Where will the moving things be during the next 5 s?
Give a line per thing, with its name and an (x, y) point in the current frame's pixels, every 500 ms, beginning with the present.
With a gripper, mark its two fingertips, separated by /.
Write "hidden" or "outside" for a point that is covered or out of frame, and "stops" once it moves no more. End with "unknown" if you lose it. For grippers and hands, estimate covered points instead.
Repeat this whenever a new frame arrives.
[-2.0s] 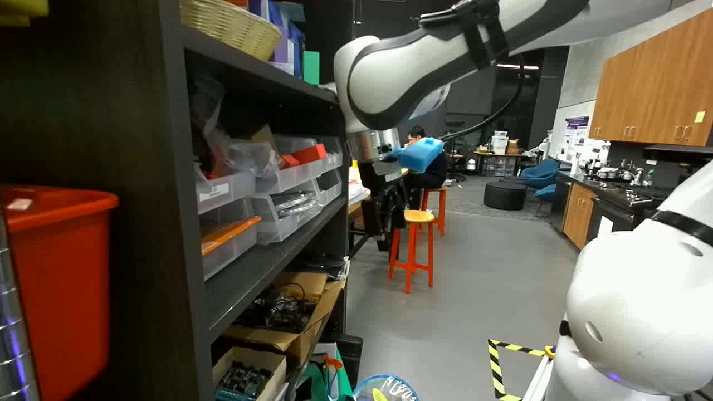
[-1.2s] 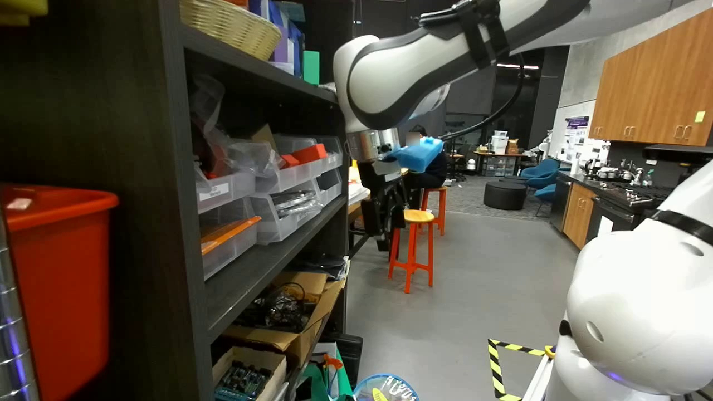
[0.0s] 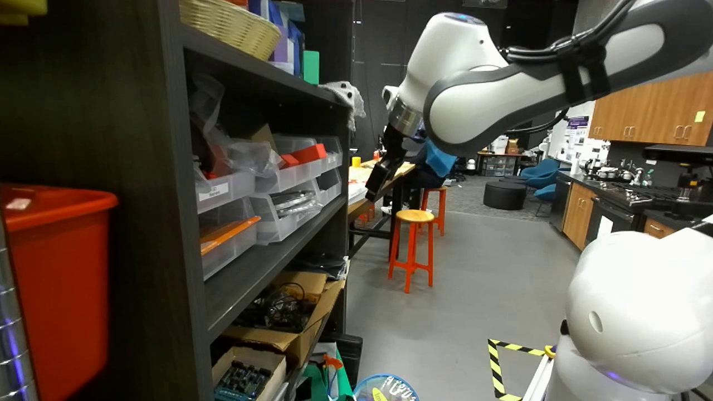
gripper: (386, 181)/(369, 201) (383, 169)/(367, 188) (362, 132)/(339, 149) (369, 110)/(341, 121) (355, 122)/(329, 136) (349, 121)/(324, 137) (332, 128)/(308, 141) (325, 124)/(303, 132) (330, 126)/(311, 131) (329, 127)/(314, 130) (327, 133)/(313, 135)

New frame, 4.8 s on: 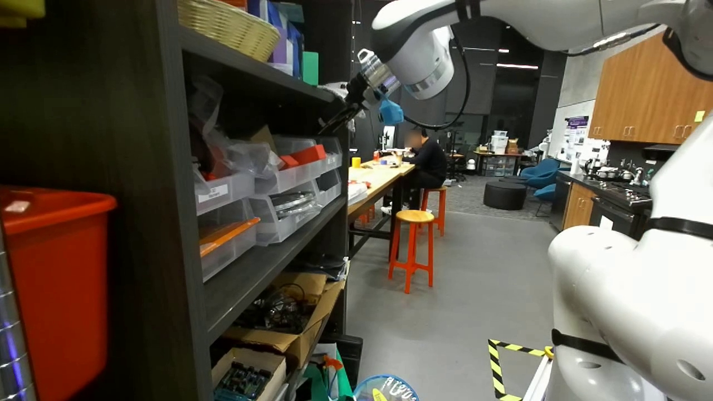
long red rectangular block: (305, 156) (305, 156) (305, 156) (305, 156) (306, 156) (311, 150) (322, 138) (335, 126) (359, 116) (359, 106) (352, 93)
gripper: (328, 129)/(314, 131) (324, 139)/(310, 142) (325, 145)/(310, 148) (324, 147)/(309, 149) (320, 149)/(306, 151) (314, 154)/(308, 155) (324, 140)/(318, 140) (353, 125)/(347, 126) (376, 117)/(369, 119) (379, 107)/(371, 110) (371, 97)/(361, 100)

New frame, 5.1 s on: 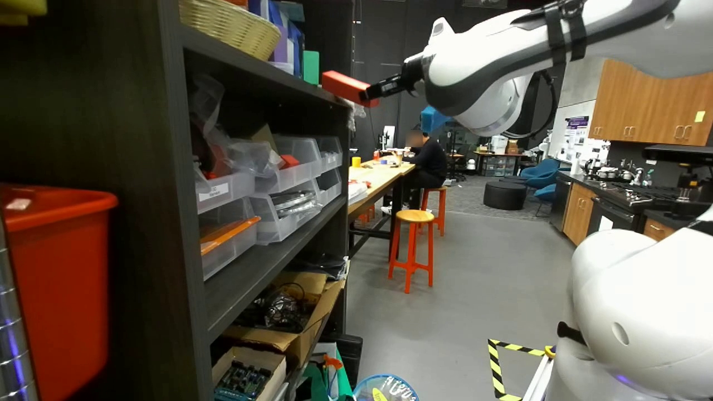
long red rectangular block: (350, 89) (345, 73) (344, 46) (343, 25) hidden hidden hidden hidden hidden hidden hidden
gripper: (369, 93)/(360, 97) (366, 81)/(355, 85) (376, 47)/(364, 51) (370, 26)/(358, 31) outside outside outside outside outside outside outside

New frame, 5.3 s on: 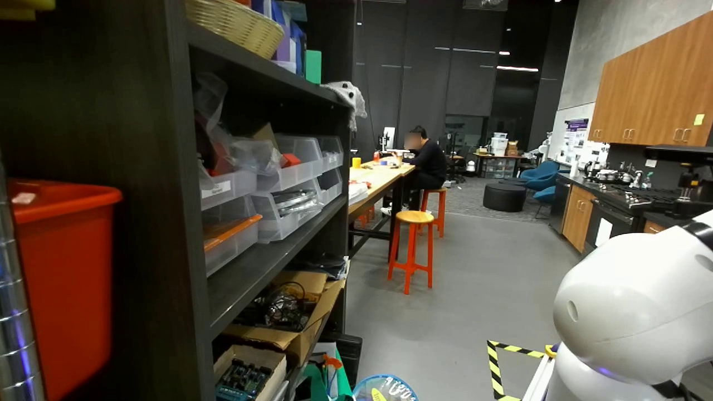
gripper: outside outside outside outside outside outside outside outside outside (366, 2)/(338, 24) (360, 53)/(337, 76)

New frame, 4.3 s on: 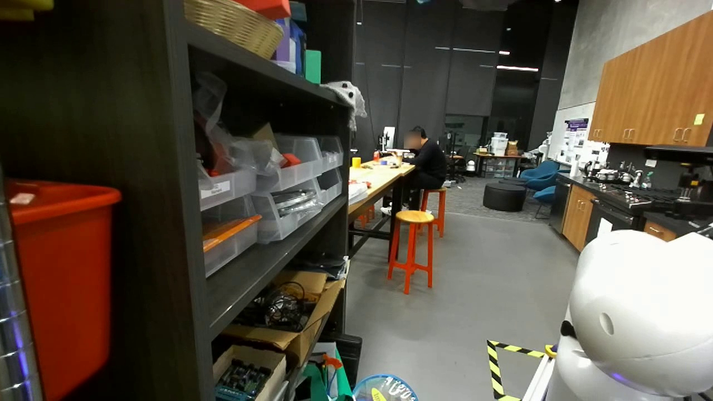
gripper: outside (365, 33)/(340, 54) (353, 69)/(332, 92) (352, 72)/(331, 93) (354, 96)/(334, 115) (359, 110)/(339, 128) (358, 110)/(338, 126) (358, 108)/(337, 124) (354, 127)/(334, 142) (333, 142)/(313, 157) (313, 129)/(292, 143)

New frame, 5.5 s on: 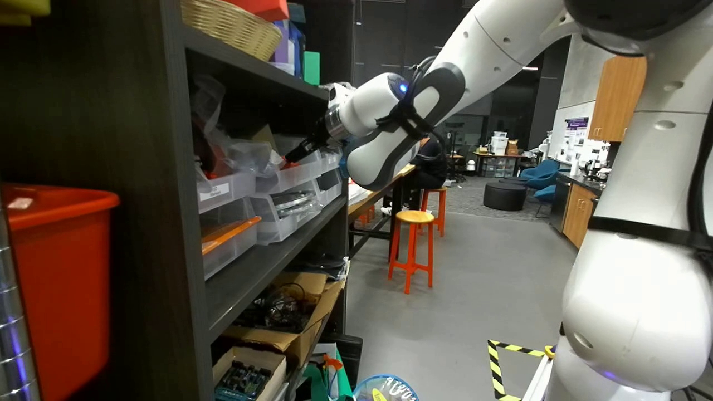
gripper: (308, 143)/(288, 158) (303, 151)/(282, 166) (301, 144)/(281, 160) (301, 132)/(280, 147) (298, 148)/(277, 164) (297, 150)/(277, 166) (297, 151)/(276, 166) (295, 152)/(273, 167) (285, 161)/(272, 169) (279, 162)/(275, 165) (278, 142)/(278, 143)

